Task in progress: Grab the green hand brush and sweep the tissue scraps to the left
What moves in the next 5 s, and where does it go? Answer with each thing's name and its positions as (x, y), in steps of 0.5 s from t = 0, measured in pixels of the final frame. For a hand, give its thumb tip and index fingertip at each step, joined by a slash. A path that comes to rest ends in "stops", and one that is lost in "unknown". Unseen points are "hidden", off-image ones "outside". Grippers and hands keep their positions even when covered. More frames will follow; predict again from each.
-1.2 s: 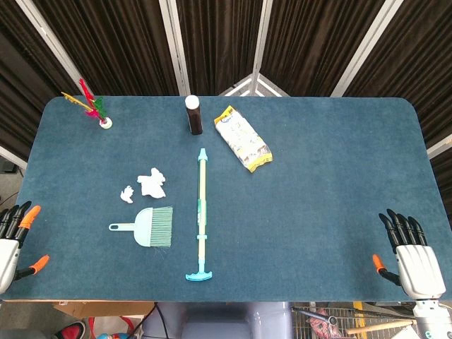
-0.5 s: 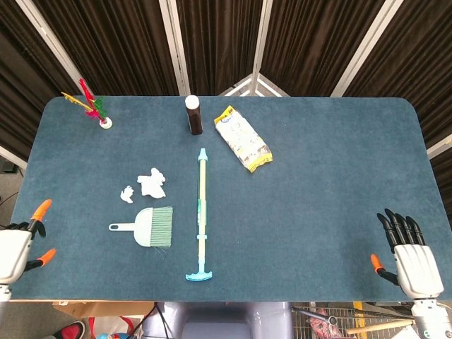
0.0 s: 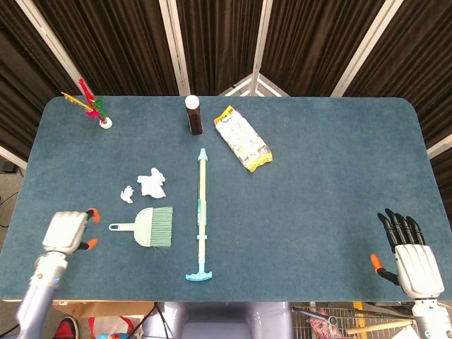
green hand brush: (145, 227) (145, 227) (145, 227) (146, 219) (152, 198) (158, 180) (123, 178) (54, 165) (123, 191) (155, 228) (154, 236)
large white tissue scrap: (152, 184) (152, 184) (152, 184) (152, 184) (152, 184) (152, 184) hidden (85, 184) (89, 184) stops
small white tissue scrap: (127, 194) (127, 194) (127, 194) (127, 194) (127, 194) (127, 194) (120, 196) (87, 204) stops
left robot hand: (97, 241)/(97, 220) (123, 234)/(126, 220) (125, 232)/(127, 220) (125, 223)/(126, 213) (130, 199)/(132, 189) (138, 181)/(140, 171) (103, 180)/(105, 170) (30, 169)/(30, 159) (99, 192)/(102, 182) (118, 231)/(122, 206) (95, 244)/(102, 196)

